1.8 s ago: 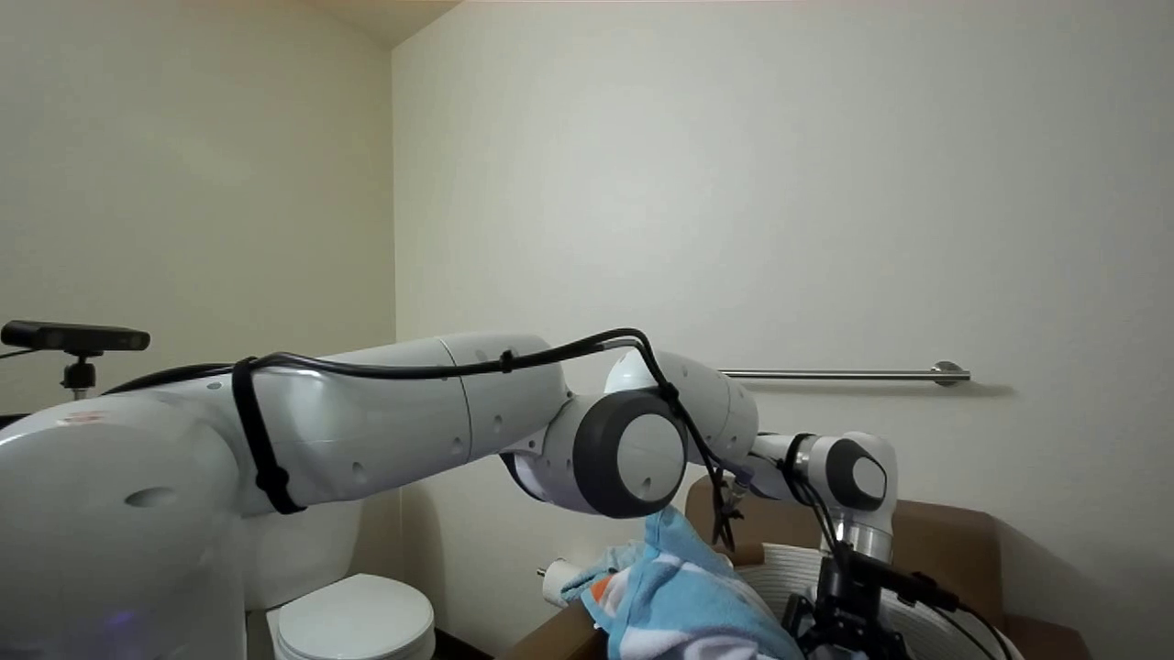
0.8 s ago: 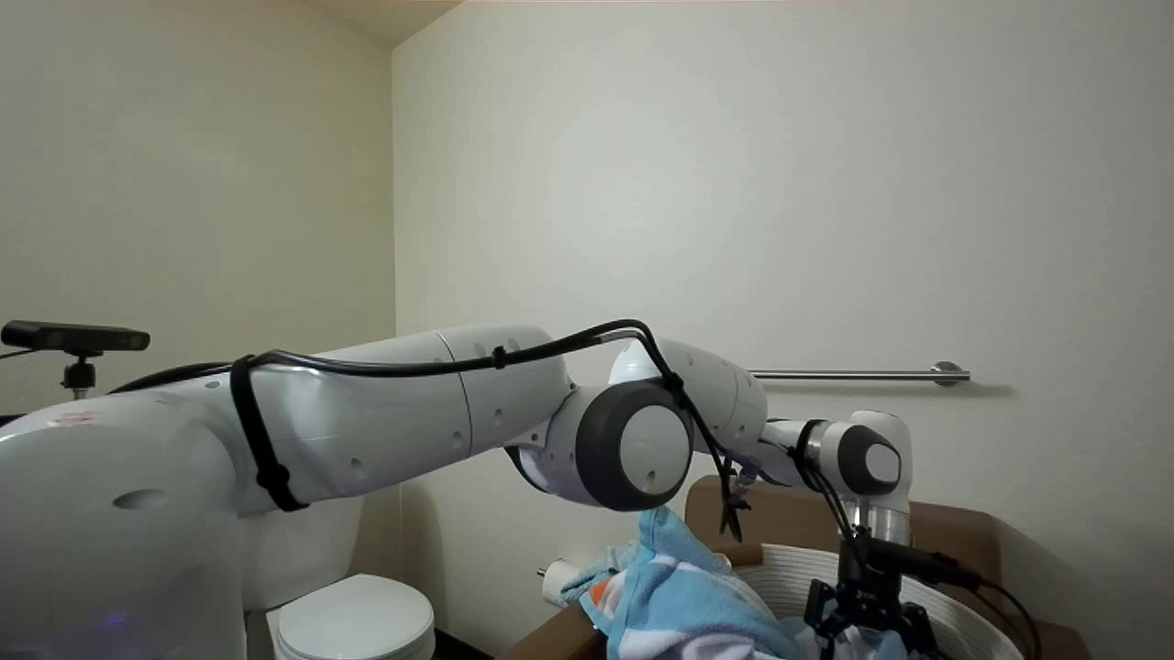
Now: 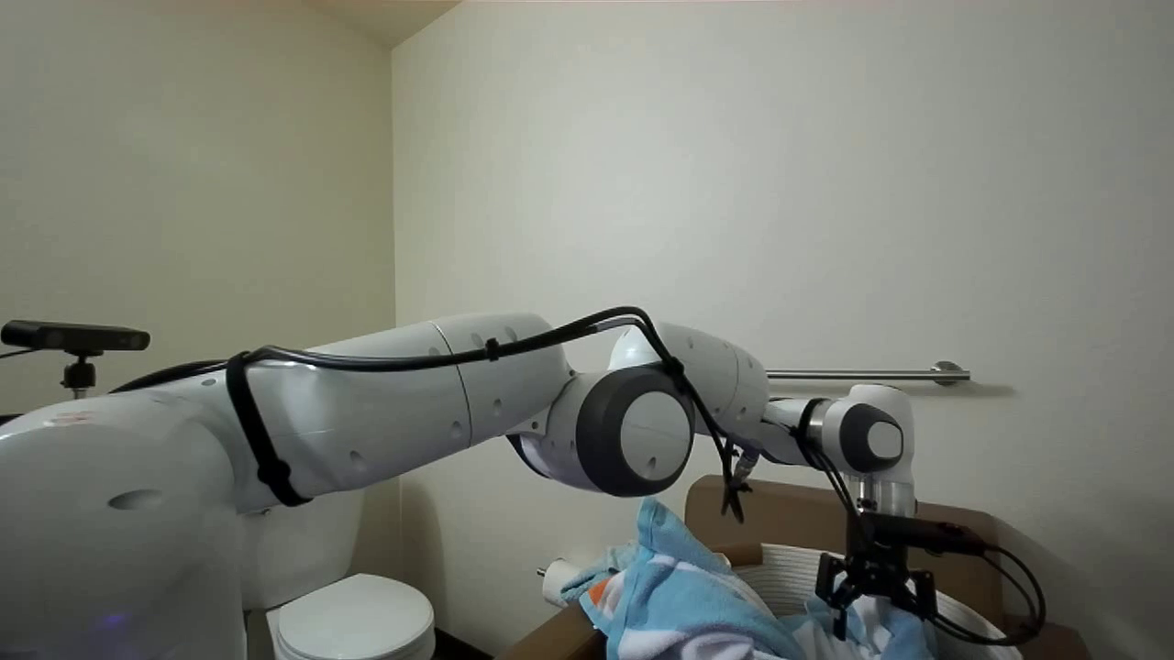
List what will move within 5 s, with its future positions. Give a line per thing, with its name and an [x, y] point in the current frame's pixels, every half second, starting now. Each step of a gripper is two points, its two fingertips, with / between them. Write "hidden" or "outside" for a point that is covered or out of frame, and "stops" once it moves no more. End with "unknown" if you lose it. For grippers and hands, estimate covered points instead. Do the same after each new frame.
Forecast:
gripper: [910, 649]/[844, 640] [904, 610]/[842, 605] [899, 585]/[840, 583] [901, 568]/[843, 568] [902, 565]/[844, 567] [890, 576]/[831, 578] [875, 654]/[808, 645] outside/[806, 658] outside/[806, 658] outside/[817, 654] [899, 623]/[831, 620]

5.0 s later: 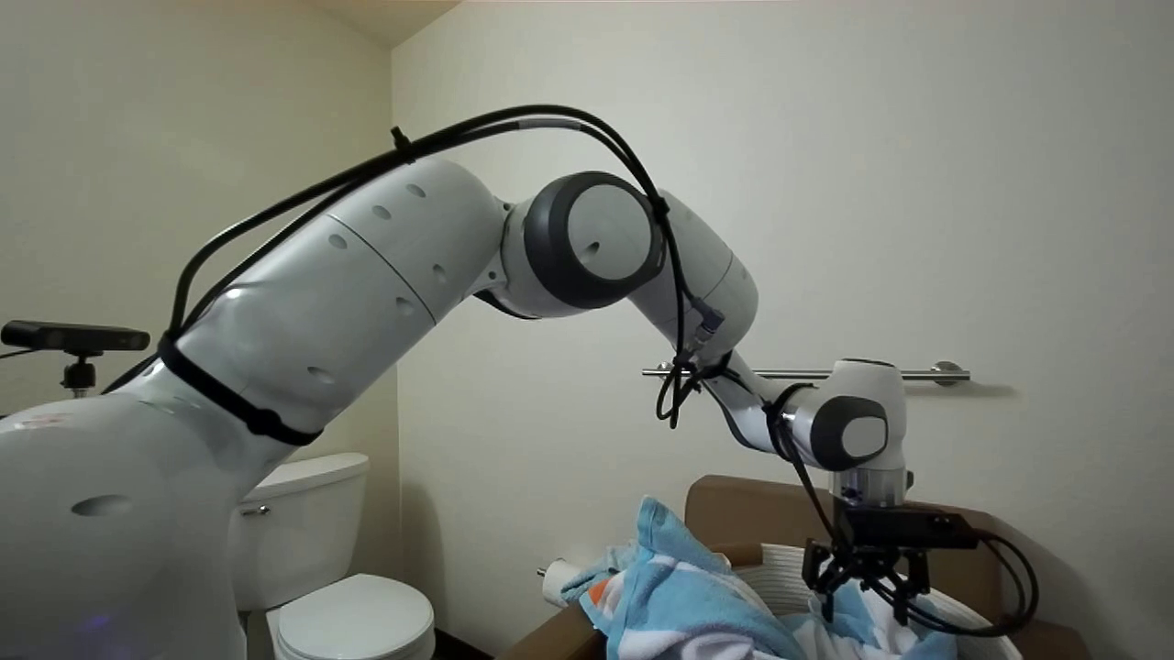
gripper: [899, 623]/[831, 620] [903, 581]/[838, 586] [890, 545]/[828, 555] [873, 520]/[813, 531] [865, 520]/[806, 530] [859, 532]/[799, 539] [865, 538]/[803, 544] [861, 539]/[799, 544] [846, 545]/[786, 551] [843, 541]/[782, 551] [830, 529]/[769, 546]

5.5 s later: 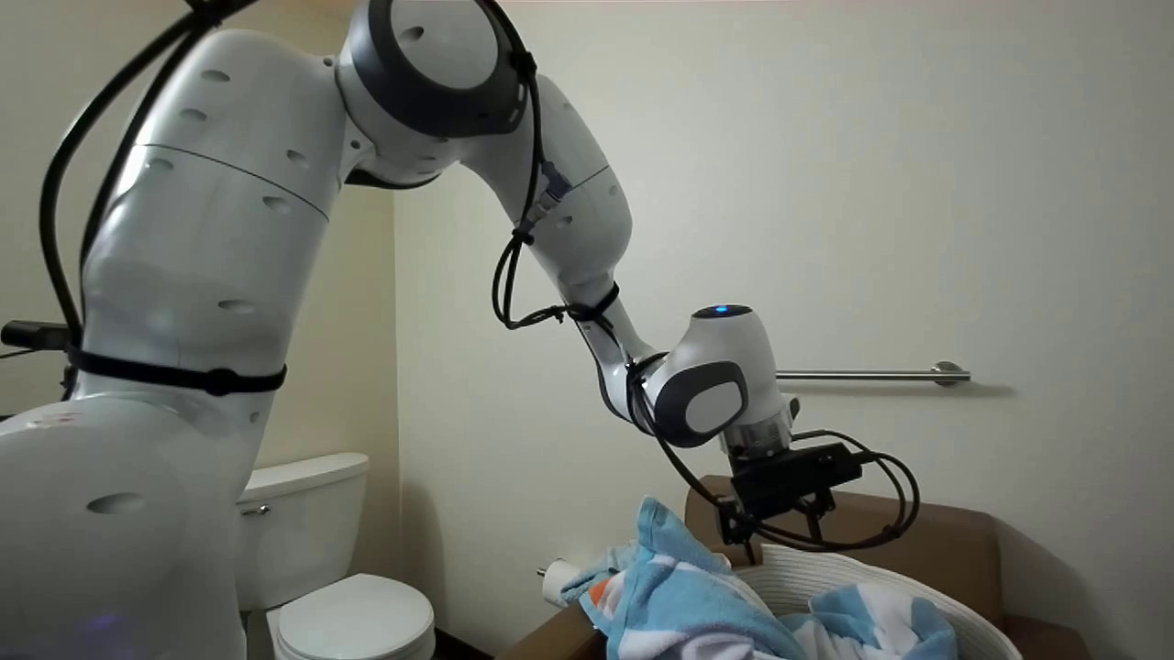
gripper: [813, 540]/[752, 560] [788, 548]/[731, 574] [780, 548]/[726, 578] [770, 546]/[720, 578] [756, 551]/[709, 582] [761, 561]/[715, 591] [762, 563]/[716, 593] [758, 567]/[711, 597] [738, 548]/[690, 577] [715, 549]/[665, 578] [693, 575]/[642, 602]

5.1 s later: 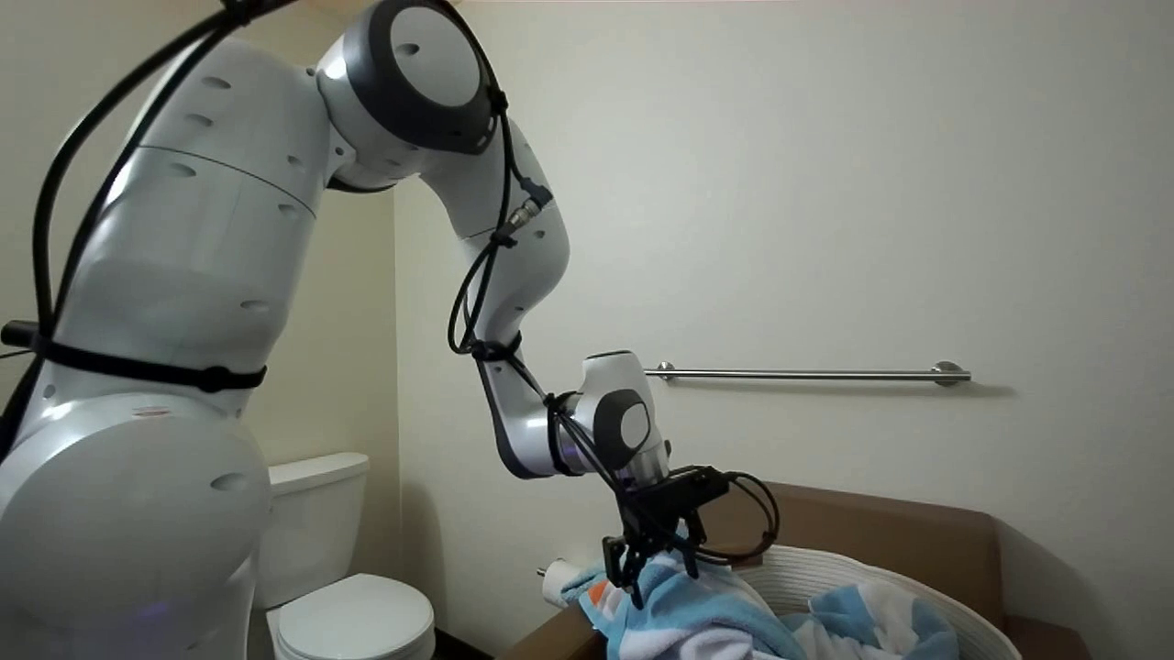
blue and white patterned towel: [750, 616] [756, 619] [765, 621] [771, 620] [775, 607] [784, 591] [797, 576] [812, 570] [829, 582] [844, 596] [849, 608]
gripper: [691, 577]/[640, 605] [706, 584]/[658, 610] [712, 600]/[687, 613] [716, 598]/[699, 607] [734, 569]/[715, 576] [754, 524]/[734, 531] [778, 484]/[757, 490] [808, 484]/[788, 489] [834, 505]/[814, 510] [852, 540]/[830, 544] [857, 587]/[835, 590]

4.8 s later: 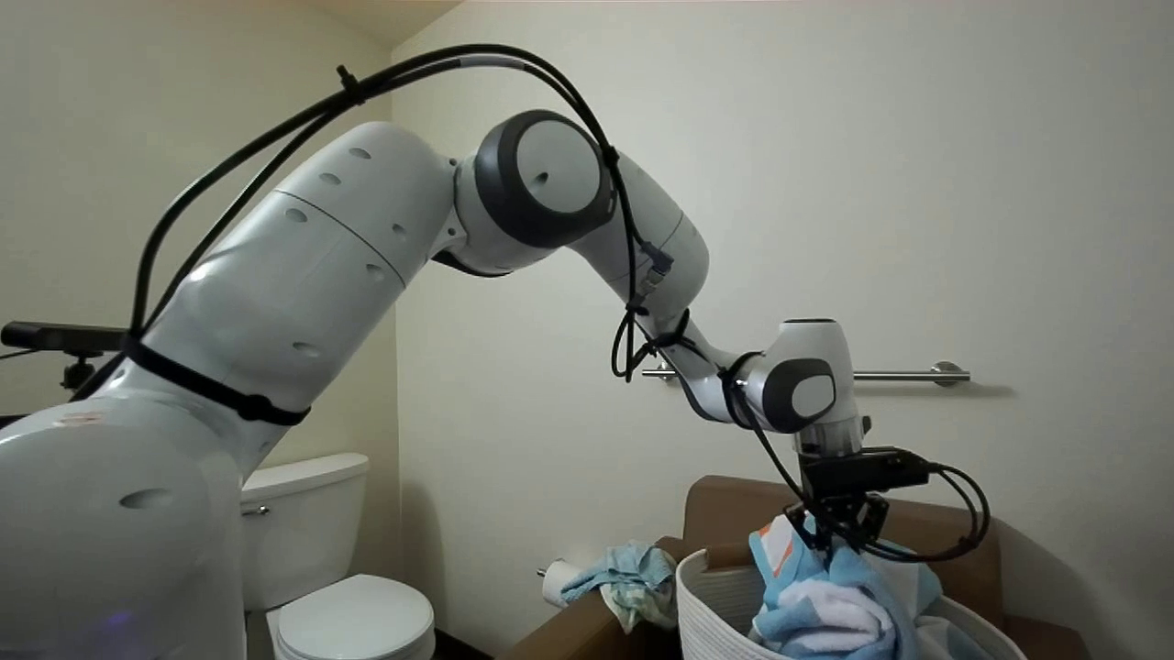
gripper: [855, 569]/[832, 572] [866, 613]/[843, 614] [878, 643]/[854, 644] [884, 650]/[861, 650] [882, 648]/[859, 647] [886, 648]/[844, 647] [892, 643]/[828, 642] [883, 612]/[821, 617] [858, 572]/[798, 582] [835, 534]/[778, 546] [796, 506]/[745, 520]

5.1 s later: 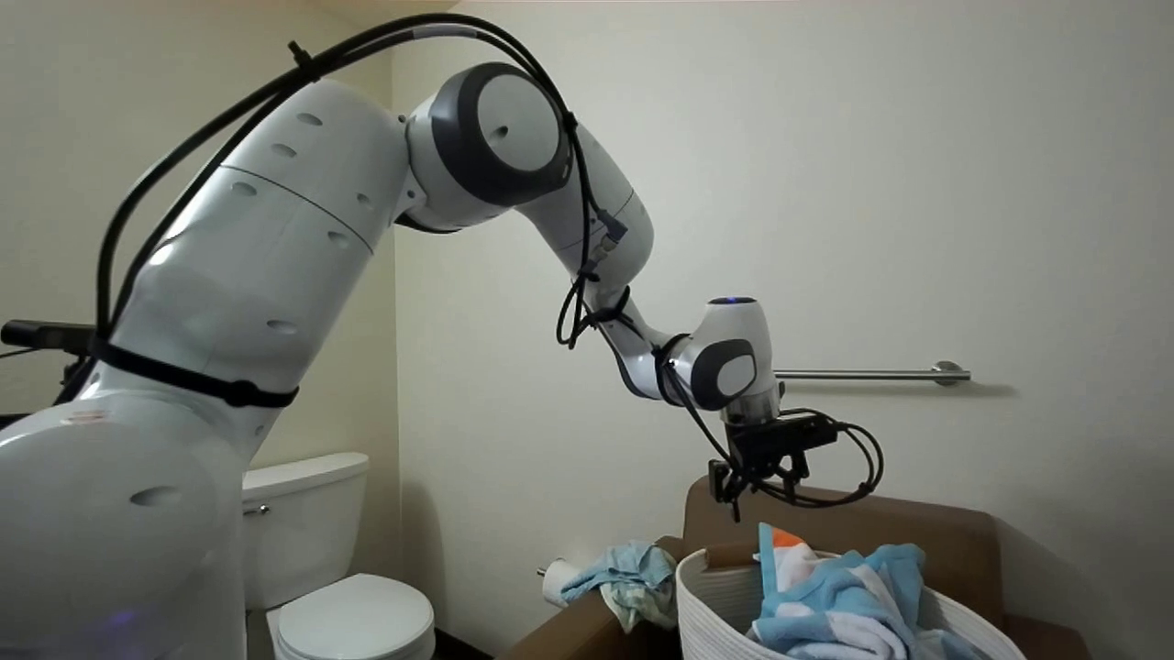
gripper: [789, 505]/[738, 519] [753, 501]/[707, 516] [718, 501]/[677, 518] [701, 502]/[662, 520] [688, 510]/[651, 528] [678, 516]/[643, 534] [656, 516]/[623, 535] [649, 520]/[618, 539] [655, 532]/[624, 550] [664, 553]/[633, 571] [676, 564]/[645, 583]

